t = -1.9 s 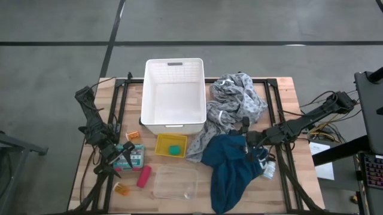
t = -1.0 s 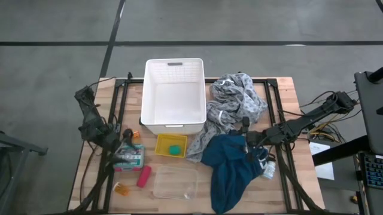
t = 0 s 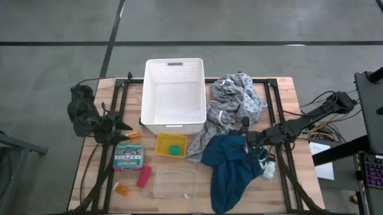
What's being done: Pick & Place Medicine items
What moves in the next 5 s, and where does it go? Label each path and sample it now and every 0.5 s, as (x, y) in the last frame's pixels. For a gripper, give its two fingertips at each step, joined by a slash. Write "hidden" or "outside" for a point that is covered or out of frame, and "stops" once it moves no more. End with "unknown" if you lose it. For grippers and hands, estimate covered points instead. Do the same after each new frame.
robot's left gripper: (133, 129)/(131, 138) (128, 123)/(124, 133) (133, 146)/(132, 155) (132, 154)/(132, 166) (121, 129)/(126, 137) (123, 124)/(128, 133) (124, 120)/(129, 129) (125, 115)/(131, 123) (128, 108)/(133, 118) (131, 107)/(134, 119) (122, 97)/(127, 107)

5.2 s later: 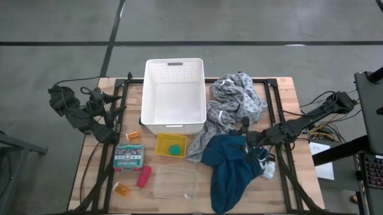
white plastic basket: (174, 96) (174, 96) (174, 96) (174, 96) (174, 96) (175, 96) (177, 96) (177, 96) (177, 96) (179, 96) (182, 96)
robot's left gripper: (122, 97)/(127, 106) (137, 109)/(140, 121) (160, 103)/(165, 116) (140, 84)/(149, 93) (120, 91)/(129, 98) (130, 103)/(138, 111) (133, 100)/(140, 109) (127, 101)/(135, 108) (132, 106)/(139, 114) (135, 110)/(142, 118) (130, 114)/(141, 113)

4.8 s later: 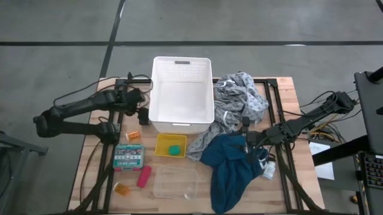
dark green bandage roll: (144, 121) (144, 121) (144, 121) (144, 121) (144, 121) (144, 121) (144, 121) (144, 120) (142, 117) (141, 121) (142, 129)
robot's left gripper: (133, 110)/(143, 113) (135, 117)/(144, 112) (142, 125)/(149, 117) (140, 124)/(145, 116) (139, 125)/(145, 117) (141, 124)/(146, 116) (141, 123)/(146, 116) (141, 122)/(146, 116) (140, 118)/(146, 113) (136, 115)/(143, 113) (139, 124)/(145, 125)

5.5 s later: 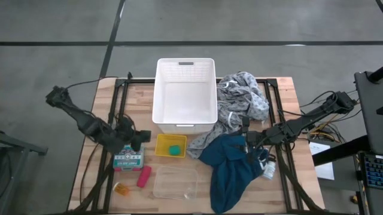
dark green bandage roll: (142, 138) (152, 144) (157, 146) (162, 147) (163, 148) stops
robot's left gripper: (144, 133)/(149, 137) (151, 142)/(156, 146) (155, 143)/(161, 145) (161, 143)/(167, 145) (161, 146)/(167, 148) (160, 145)/(167, 147) (159, 145)/(167, 147) (156, 143)/(164, 145) (153, 143)/(161, 145) (142, 164)/(152, 167) (139, 179)/(150, 182)

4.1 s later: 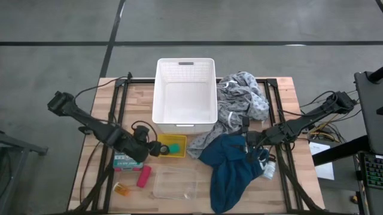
robot's left gripper: (151, 144)/(160, 147) (140, 169)/(151, 172) (139, 179)/(150, 182) (136, 177)/(146, 179) (136, 177)/(146, 179) (139, 178)/(148, 180) (139, 178)/(148, 180) (139, 178)/(148, 180) (140, 178)/(147, 180) (139, 181)/(146, 182) (143, 177)/(150, 177)

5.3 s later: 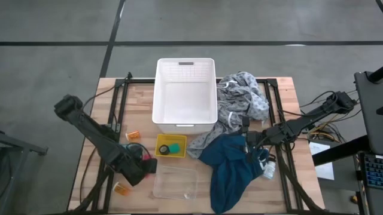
pink bandage roll: (147, 166) (154, 146) (168, 142) (166, 143) (169, 139) (169, 139) (170, 140) (169, 140) (169, 140) (169, 140) hidden
robot's left gripper: (144, 168)/(150, 168) (154, 149)/(159, 149) (169, 145)/(173, 143) (168, 146)/(171, 142) (171, 141)/(173, 136) (171, 143)/(173, 137) (171, 144)/(173, 137) (171, 145)/(174, 135) (170, 145)/(174, 135) (169, 145)/(175, 136) (167, 140)/(174, 138)

